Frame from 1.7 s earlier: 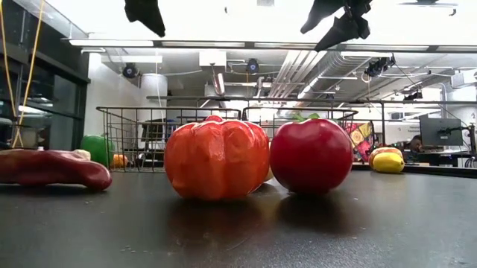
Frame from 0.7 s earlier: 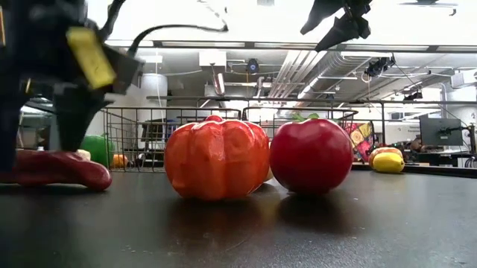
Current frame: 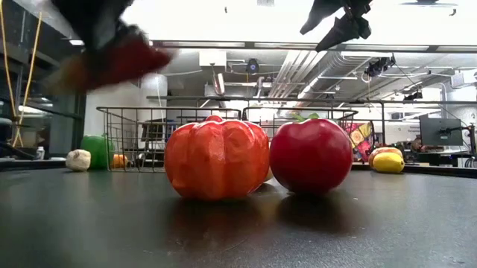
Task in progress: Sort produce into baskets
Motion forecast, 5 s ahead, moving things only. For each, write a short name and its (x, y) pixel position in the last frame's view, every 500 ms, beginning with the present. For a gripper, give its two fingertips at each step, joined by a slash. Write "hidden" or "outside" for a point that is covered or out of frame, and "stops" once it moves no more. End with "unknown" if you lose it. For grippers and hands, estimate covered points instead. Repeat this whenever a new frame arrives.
dark red sweet potato: (107, 65) (139, 124) (160, 160) stops
green bell pepper: (96, 152) (96, 152) (96, 152) (96, 152) (96, 152) (96, 152) (96, 152) (96, 152) (95, 151) (93, 150) (103, 130)
robot's left gripper: (122, 82)/(115, 78) (183, 73)/(190, 73) (162, 70)/(172, 72) (113, 102)/(128, 105) (112, 109)/(132, 111) (106, 99)/(119, 103) (103, 117)/(97, 120) (104, 131)/(95, 136) (99, 144)/(89, 148) (97, 146)/(89, 150) (98, 132)/(94, 136)
robot's right gripper: (301, 35)/(315, 51) (296, 30)/(312, 47) (294, 29)/(314, 50) (292, 39)/(312, 57) (292, 42)/(310, 59) (293, 42)/(310, 59) (289, 38)/(306, 56) stops

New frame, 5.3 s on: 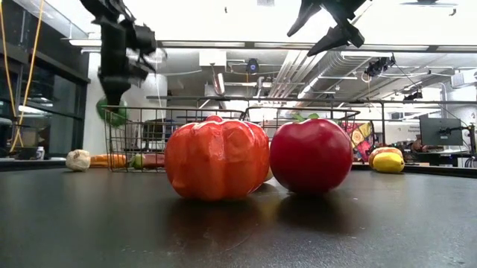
green bell pepper: (113, 111) (153, 85) (158, 115) (154, 147) (154, 153) stops
robot's left gripper: (111, 104)/(113, 110) (146, 85)/(154, 81) (159, 86)/(171, 80) (186, 56)/(191, 26) (164, 58)/(175, 7) (179, 31)/outside (122, 2)/outside (127, 8)/outside (129, 11)/outside (139, 21)/outside (142, 22)/outside
robot's right gripper: (288, 37)/(306, 56) (288, 37)/(306, 56) (288, 39)/(306, 57) (290, 40)/(307, 58) (299, 27)/(305, 50) outside/(294, 24) outside/(297, 50) (305, 94)/(310, 105) (305, 158)/(301, 151) (303, 176)/(298, 165) (297, 161)/(304, 156)

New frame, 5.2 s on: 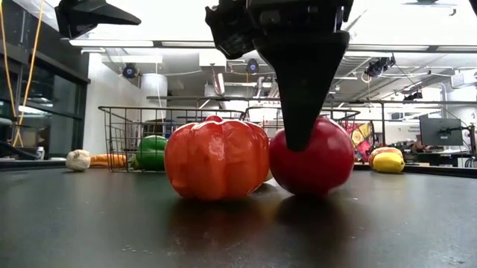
red tomato: (312, 156) (306, 156) (319, 156) (319, 157) (320, 157) (314, 128) (306, 92) (297, 56) (294, 81) (282, 156) (282, 156)
purple onion: hidden hidden hidden hidden hidden hidden hidden (298, 157) (298, 157) (308, 157) (305, 157)
robot's left gripper: (142, 21)/outside (141, 21)/outside (141, 21)/outside (140, 22)/outside (139, 22)/outside (148, 7)/outside outside outside outside outside outside
robot's right gripper: (295, 154)/(301, 151) (288, 150)/(295, 150) (291, 149)/(301, 150) (293, 151)/(305, 152) (296, 197)/(321, 189) (334, 156)/(334, 154) (278, 2)/(295, 11) (283, 67)/(306, 71) (281, 91)/(304, 95) (278, 78)/(305, 85) (342, 10)/(371, 33)

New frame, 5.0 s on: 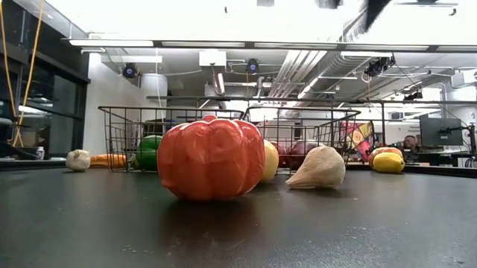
yellow-orange citrus fruit: hidden hidden hidden hidden hidden (302, 50) (286, 91) (285, 140) (286, 152) (284, 154) (282, 157)
purple onion: (305, 157) (303, 157) (301, 157) (300, 157) (300, 157) (300, 157) (300, 157) (309, 157) (316, 157) stops
robot's right gripper: (342, 10)/(371, 33) outside outside outside outside/(454, 38) (287, 66)/(301, 63) (274, 92)/(292, 96) (271, 90)/(298, 100) (304, 32)/(320, 46) (329, 8)/(338, 37) (322, 12)/(332, 45)

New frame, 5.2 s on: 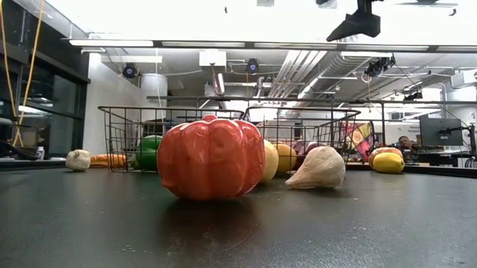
light green vegetable: hidden hidden (45, 9) (163, 71) hidden hidden hidden hidden hidden hidden hidden
orange-red mottled fruit: (385, 159) (385, 159) (385, 159) (385, 159) (385, 159) (385, 159) (385, 159) (385, 159) (391, 159) (382, 159) (372, 158)
robot's left gripper: outside outside outside (178, 39)/(190, 37) (198, 74)/(214, 62) outside outside outside (177, 13)/outside (177, 20)/outside (176, 21)/outside
robot's right gripper: (318, 5)/(327, 40) (318, 3)/(327, 39) (316, 6)/(327, 41) (306, 4)/(320, 37) (303, 11)/(319, 42) (284, 25)/(302, 52) (348, 104)/(380, 106) (361, 137)/(392, 136) (374, 152)/(404, 145) (371, 172)/(400, 163) (364, 165)/(393, 159)

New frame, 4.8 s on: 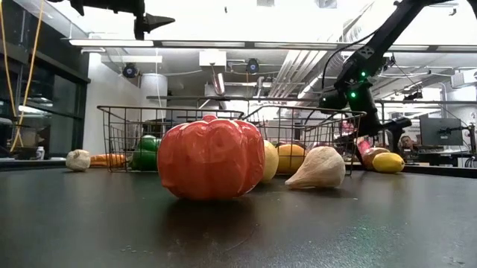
orange-red mottled fruit: (377, 159) (365, 158) (357, 158) (348, 159) (347, 159) (352, 159) (356, 159) (358, 159) (357, 159) (353, 152) (355, 138)
robot's right gripper: (364, 165)/(393, 158) (356, 162)/(385, 159) (345, 160)/(374, 159) (340, 136)/(366, 136) (334, 145)/(360, 150) (341, 160)/(368, 161) (343, 161)/(372, 159) (343, 160)/(372, 157) (346, 160)/(372, 157) (342, 152)/(367, 150) (345, 140)/(369, 137)

